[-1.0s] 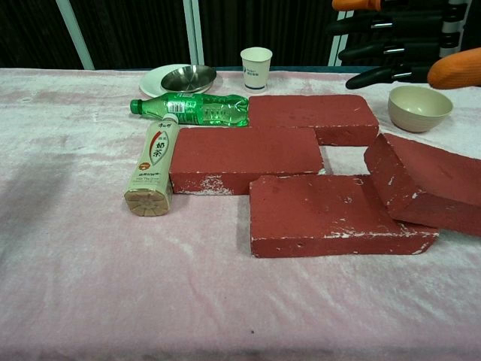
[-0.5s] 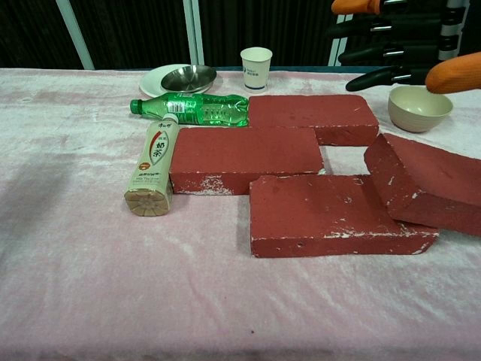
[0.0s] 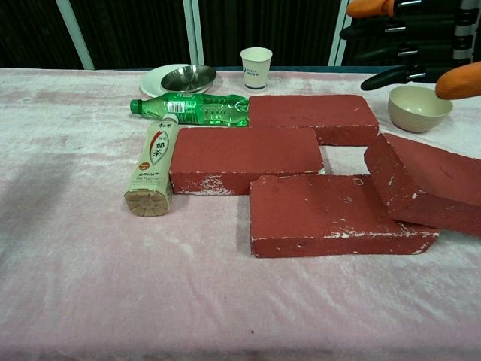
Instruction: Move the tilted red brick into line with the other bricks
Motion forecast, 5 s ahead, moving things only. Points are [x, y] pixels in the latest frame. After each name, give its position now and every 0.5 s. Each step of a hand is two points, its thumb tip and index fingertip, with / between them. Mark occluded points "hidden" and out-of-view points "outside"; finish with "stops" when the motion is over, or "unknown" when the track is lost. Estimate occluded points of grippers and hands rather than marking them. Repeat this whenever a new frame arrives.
five-fingered robot hand: [437, 89]/[347, 11] [459, 127]/[378, 23] outside outside outside [479, 207]/[471, 130] [479, 211]/[457, 131] [479, 213]/[442, 134] [476, 215]/[433, 135] [469, 215]/[428, 136] [463, 212]/[425, 135]

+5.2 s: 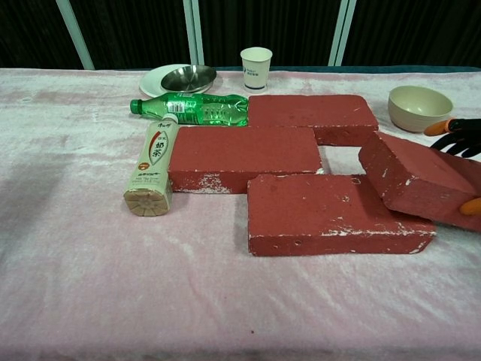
red brick: [448, 184] [450, 162] [462, 128] [446, 119] [418, 128] [407, 134] [402, 138] [398, 141] [395, 144] [395, 152] [394, 158]
five-fingered robot hand: [461, 210]/[425, 133] [468, 193]/[427, 119] [479, 155]/[443, 86] [451, 142]/[424, 81] [412, 150]/[388, 92] [397, 155]/[374, 98] [392, 159]/[369, 102] [387, 162]/[366, 106] [383, 166]/[363, 110] [383, 170]/[360, 109] [382, 167]/[359, 103]

